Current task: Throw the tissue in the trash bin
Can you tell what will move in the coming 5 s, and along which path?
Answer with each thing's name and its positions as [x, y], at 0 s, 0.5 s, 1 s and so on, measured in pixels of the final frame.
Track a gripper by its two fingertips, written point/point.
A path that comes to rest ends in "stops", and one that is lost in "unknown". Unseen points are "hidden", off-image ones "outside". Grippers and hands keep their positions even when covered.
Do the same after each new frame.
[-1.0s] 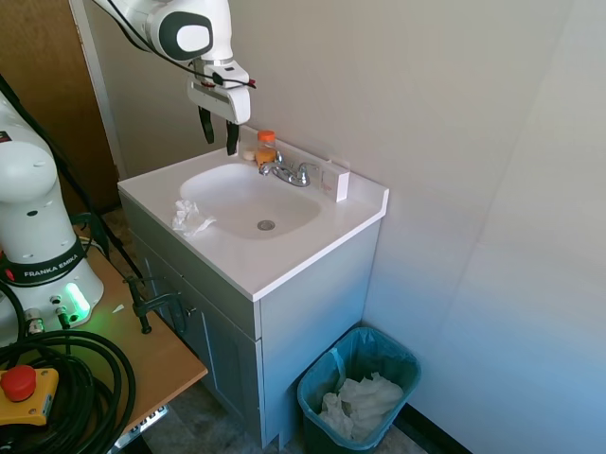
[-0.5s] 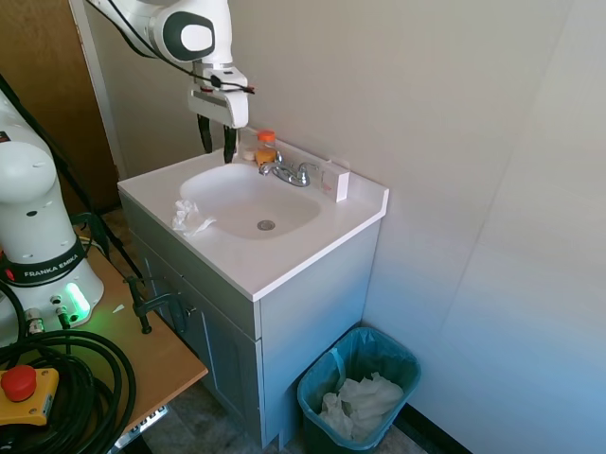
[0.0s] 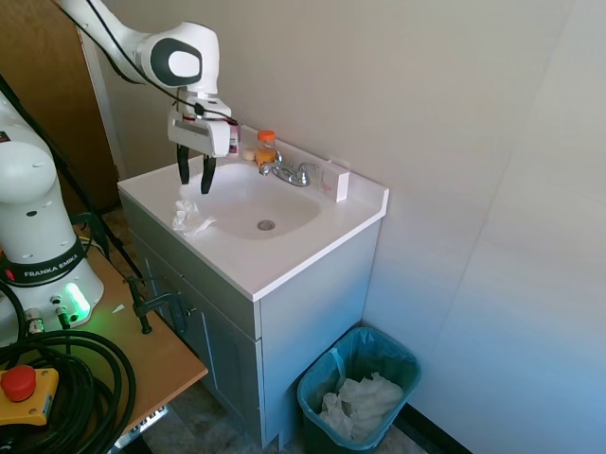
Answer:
crumpled white tissue: [190, 219] [190, 219] [190, 219] [192, 219] [196, 219] [200, 216] [229, 186] [305, 200] [366, 248] [377, 278] [370, 299]
white robot gripper with black fingers: [186, 184]/[205, 193] [184, 196]/[202, 207] [182, 209]/[200, 221] [189, 208]/[202, 219] [197, 211]/[202, 216] [203, 209]/[206, 212] [234, 175]/[237, 178] [316, 185]/[319, 187] [380, 233]/[382, 235] [391, 266]/[393, 269] [385, 273]/[387, 276]

